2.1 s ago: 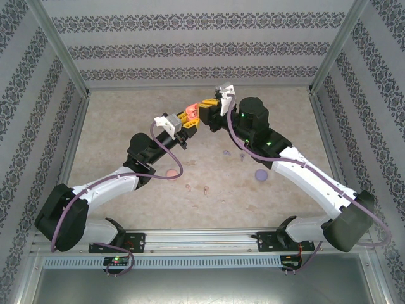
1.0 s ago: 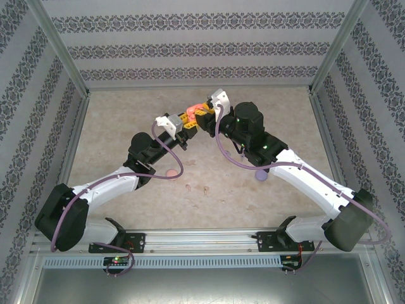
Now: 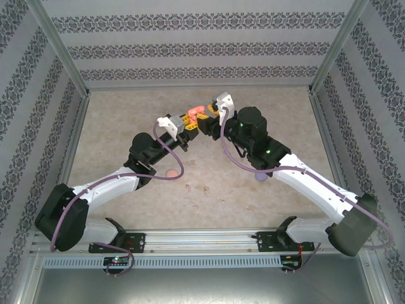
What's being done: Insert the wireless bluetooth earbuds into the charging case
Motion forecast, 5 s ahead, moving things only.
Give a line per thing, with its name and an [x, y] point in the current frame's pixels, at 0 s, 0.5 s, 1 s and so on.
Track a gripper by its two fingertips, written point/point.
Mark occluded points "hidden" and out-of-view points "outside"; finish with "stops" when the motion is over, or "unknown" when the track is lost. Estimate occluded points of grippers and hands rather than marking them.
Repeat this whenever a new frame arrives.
coral pink charging case: [197, 113] [197, 113] [197, 112] [200, 115] [204, 121] [209, 128] [211, 126] [210, 122] [208, 125] [205, 129] [204, 129]
robot's left gripper: [197, 117]/[200, 120] [197, 117]/[200, 121] [198, 116]/[201, 119] [198, 115]/[201, 119] [204, 125]/[206, 128] [207, 129]/[209, 132] [210, 129]/[212, 133] [211, 119]/[213, 120] [212, 125]/[215, 125] [204, 129]/[208, 128] [193, 129]/[204, 126]
robot's right gripper: [197, 116]/[208, 108] [198, 119]/[209, 111] [199, 125]/[213, 115] [221, 102]/[232, 99] [206, 93]/[207, 93] [202, 109]/[203, 109] [223, 126]/[223, 126] [244, 138]/[249, 140] [248, 145]/[261, 150] [253, 150]/[271, 157] [254, 161]/[274, 167]

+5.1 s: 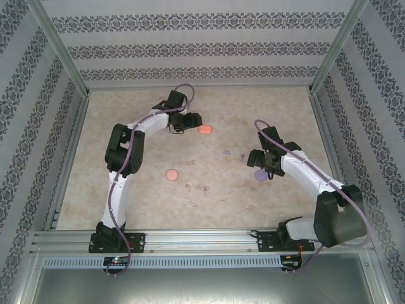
round purple charging case: [261, 175] [261, 175] [261, 175] [256, 172] [245, 158] [233, 144] [218, 126] [211, 123] [210, 122] stops
robot's left gripper: [188, 127]/[199, 124] [176, 106]/[189, 103] [176, 117]/[188, 114] [179, 117]/[192, 115] [176, 125]/[188, 122] [189, 130]/[200, 130] [198, 131]/[207, 132] [204, 128]/[211, 130] [207, 126]/[211, 127] [207, 123]/[211, 124] [207, 123]/[210, 124]
robot's right gripper: [254, 163]/[274, 169] [251, 171]/[270, 175] [251, 175]/[268, 177] [253, 174]/[264, 175] [248, 171]/[257, 173] [227, 133]/[234, 140] [214, 119]/[219, 127] [210, 118]/[214, 127] stops

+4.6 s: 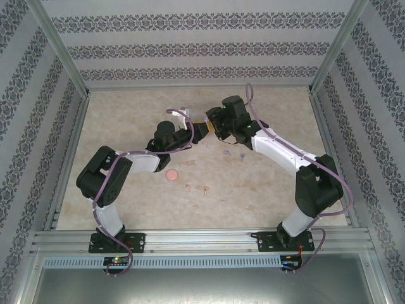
robot's right gripper: [208, 116]/[212, 125] [208, 116]/[211, 125] [209, 115]/[212, 125] [209, 116]/[212, 125] [210, 116]/[213, 125] [222, 106]/[228, 122] [222, 119]/[231, 124] [210, 124]/[218, 125] [221, 126]/[227, 129] [213, 126]/[218, 126] [213, 124]/[216, 125]

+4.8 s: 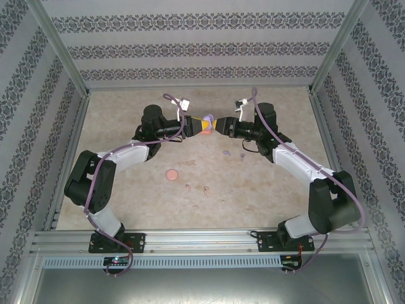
round purple charging case: [208, 122] [208, 122] [208, 121] [208, 119] [213, 118] [216, 120] [215, 122] [212, 122] [210, 123] [208, 123] [200, 110]
robot's left gripper: [207, 123]/[208, 123] [208, 123]/[208, 124] [207, 122]/[208, 123] [206, 121]/[209, 123] [196, 112]/[203, 117] [200, 103]/[206, 109] [207, 116]/[209, 120] [208, 122]/[209, 125] [209, 125]/[210, 127] [209, 125]/[210, 126] [196, 111]/[198, 112]
robot's right gripper: [213, 124]/[217, 124] [213, 123]/[215, 123] [211, 122]/[213, 122] [213, 122]/[213, 123] [218, 119]/[218, 119] [224, 123]/[225, 122] [221, 121]/[221, 121] [217, 121]/[217, 121] [215, 122]/[216, 122] [215, 120]/[223, 116] [227, 129]/[239, 129]

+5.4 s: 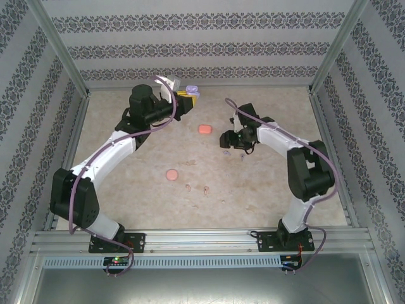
robot's right gripper: [223, 145]/[235, 146] [219, 146]/[231, 147] [218, 151]/[230, 152] [217, 151]/[229, 152] [219, 146]/[230, 145] [220, 152]/[230, 150] [222, 152]/[230, 151] [223, 152]/[228, 151] [222, 153]/[227, 152] [224, 153]/[227, 152] [224, 127]/[227, 127]

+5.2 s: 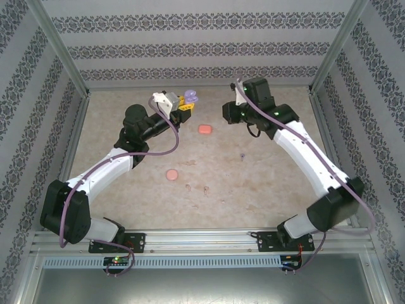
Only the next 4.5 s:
round purple charging case: [190, 98] [197, 100] [204, 102] [207, 102] [207, 101] [208, 102] stops
robot's left gripper: [191, 101]/[193, 104] [202, 107]/[205, 111] [207, 105]/[210, 109] [209, 105]/[212, 109] [209, 104]/[212, 108] [211, 105]/[213, 109] stops
robot's right gripper: [225, 111]/[228, 110] [224, 92]/[228, 91] [213, 97]/[216, 96] [209, 98]/[213, 97] [208, 101]/[211, 100] [212, 98]/[215, 97] [210, 97]/[214, 96] [213, 97]/[215, 96] [212, 98]/[215, 97] [215, 99]/[218, 98]

